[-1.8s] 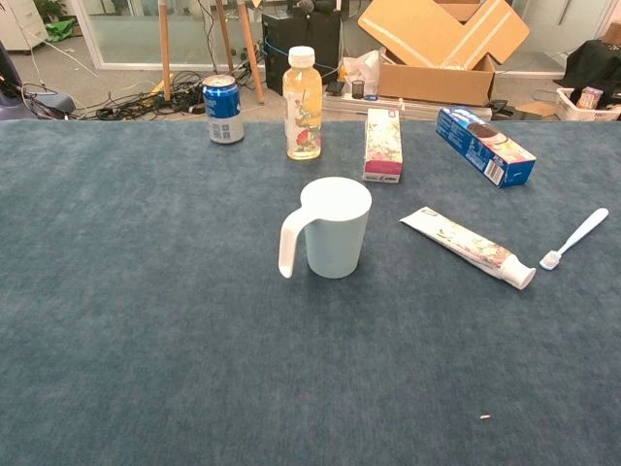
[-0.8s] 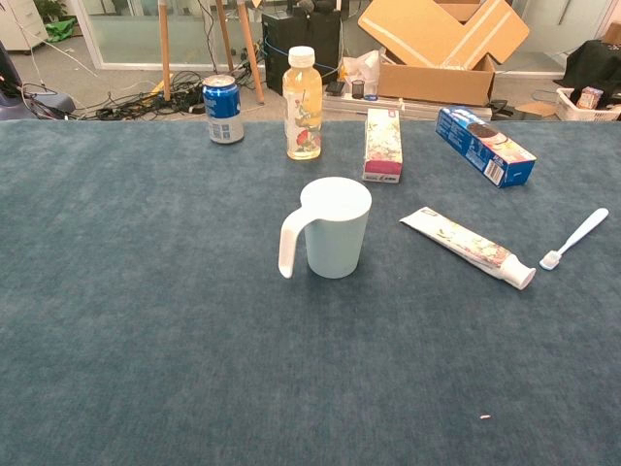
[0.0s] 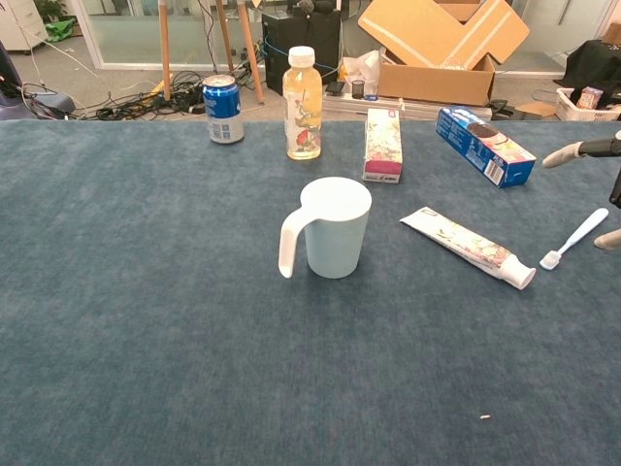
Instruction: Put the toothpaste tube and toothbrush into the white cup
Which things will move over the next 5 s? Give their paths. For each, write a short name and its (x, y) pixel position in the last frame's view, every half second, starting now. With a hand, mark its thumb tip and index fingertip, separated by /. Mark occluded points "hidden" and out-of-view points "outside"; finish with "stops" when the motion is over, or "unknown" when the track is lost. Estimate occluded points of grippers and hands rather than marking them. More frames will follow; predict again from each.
white cup with handle: (331, 227) (331, 227) (331, 227) (331, 227) (331, 227) (332, 223) (347, 217) (397, 225) (456, 249) (478, 288) (483, 311)
right robot hand: (596, 243)/(543, 164) (527, 182)/(479, 107) (448, 200)/(401, 145) (382, 220)/(337, 181) (366, 233)/(338, 206) (361, 229)/(346, 210) (374, 221)/(364, 205) (432, 232)/(420, 217) (498, 262)/(487, 249) (522, 305)/(512, 291) (531, 334)/(510, 316)

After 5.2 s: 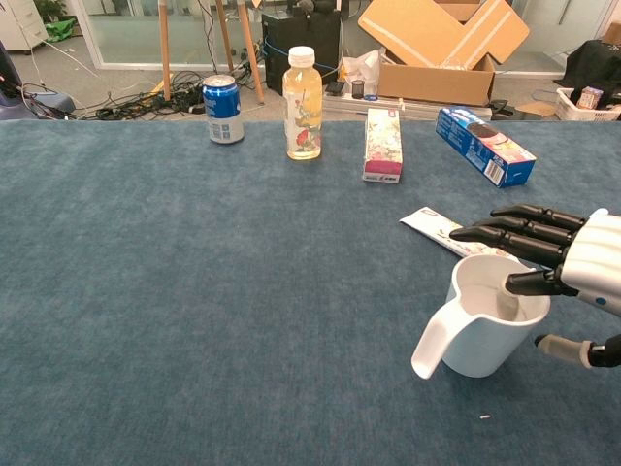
floral toothpaste tube: (469, 247) (469, 247) (469, 247) (469, 247) (469, 247) (469, 247) (469, 247) (477, 239) (493, 217) stops
light blue toothbrush: (574, 239) (574, 239) (574, 239) (574, 239) (574, 239) hidden hidden (578, 241) (596, 219) stops
right robot hand: (537, 341)/(508, 319) (571, 334)/(493, 256) (607, 229)/(521, 131) (600, 155)/(531, 98) (546, 174)/(488, 160) (517, 218)/(464, 221) (518, 252)/(470, 260) (541, 250)/(498, 255) (579, 214)/(540, 224) (580, 196)/(532, 203) (570, 191)/(532, 157)

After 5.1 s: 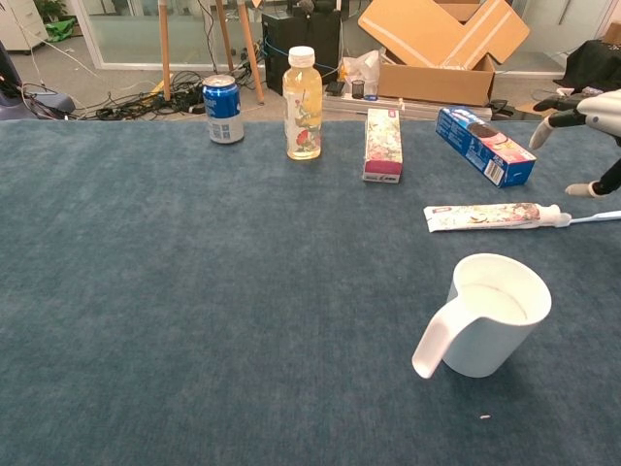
floral toothpaste tube: (492, 217) (492, 217) (491, 216) (491, 215) (490, 215) (490, 215) (492, 216) (499, 200) (529, 169) (572, 134) (592, 154)
right robot hand: (568, 190)/(532, 148) (540, 192)/(519, 159) (532, 209)/(512, 184) (531, 216)/(512, 193) (532, 219)/(515, 194) (527, 223)/(509, 197) (528, 222)/(519, 202) (535, 199)/(526, 180) (566, 158)/(560, 139) (612, 114)/(611, 96) (619, 125)/(619, 103)

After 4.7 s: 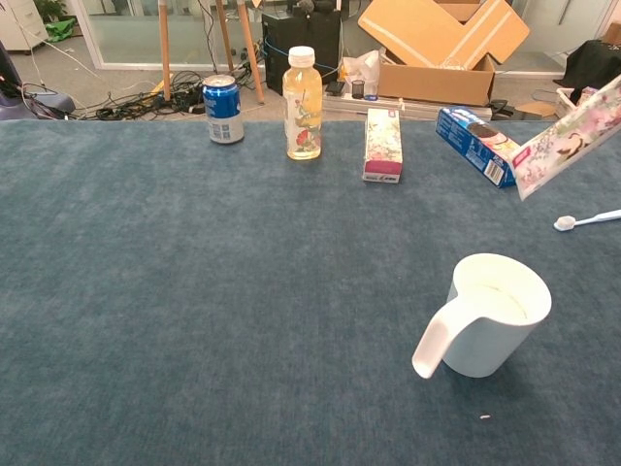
floral toothpaste tube: (589, 122) (594, 175) (588, 215) (566, 232) (538, 254) (519, 273) (511, 279) (512, 279) (519, 278) stops
right robot hand: (619, 97)/(619, 80) (619, 144)/(619, 118) (619, 178)/(616, 149) (614, 198)/(590, 174) (580, 231)/(540, 214) (548, 254)/(515, 238) (536, 268)/(506, 252) (532, 274)/(505, 256) (536, 277)/(487, 253) (537, 266)/(477, 238) (579, 187)/(522, 143)

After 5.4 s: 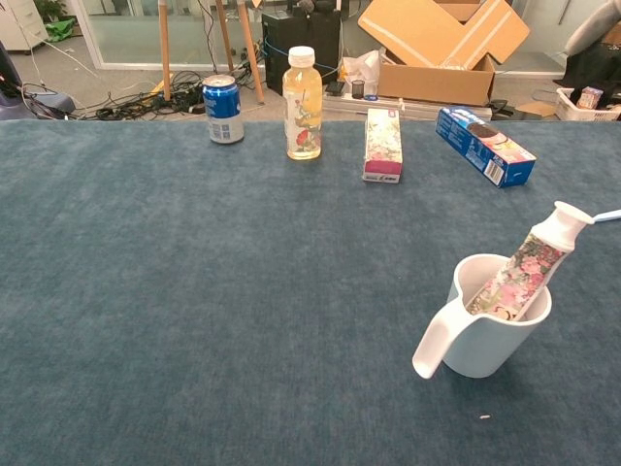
right robot hand: (619, 112)/(568, 51) (619, 137)/(600, 82) outside outside (606, 196)/(596, 182) (604, 208)/(599, 195) (602, 215)/(598, 203) (602, 220)/(600, 210) (604, 224)/(602, 214) (605, 226)/(605, 216) (605, 227)/(608, 219)

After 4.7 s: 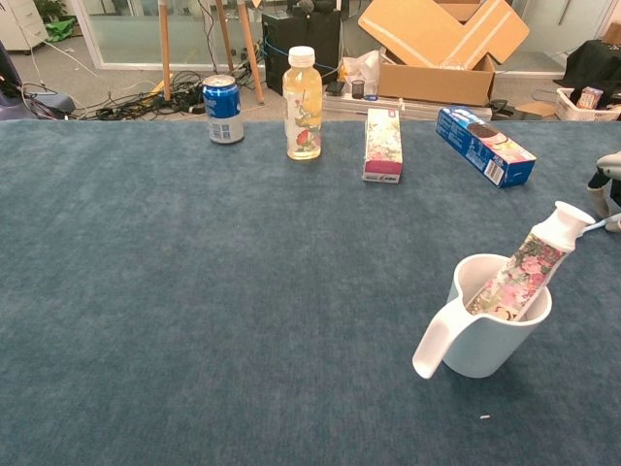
light blue toothbrush: (599, 224) (600, 225) (602, 220) (604, 214) (603, 198) (600, 145) (593, 95) (592, 72) (591, 87) (577, 124) (551, 171)
right robot hand: (605, 226)/(606, 217) (605, 228)/(608, 219) (608, 226)/(613, 216) (611, 222)/(617, 211) (610, 207)/(618, 195) (601, 155)/(611, 143) (588, 108)/(598, 94) (594, 80)/(593, 70) (605, 83)/(591, 85) (584, 136)/(569, 139) (557, 183)/(544, 184)

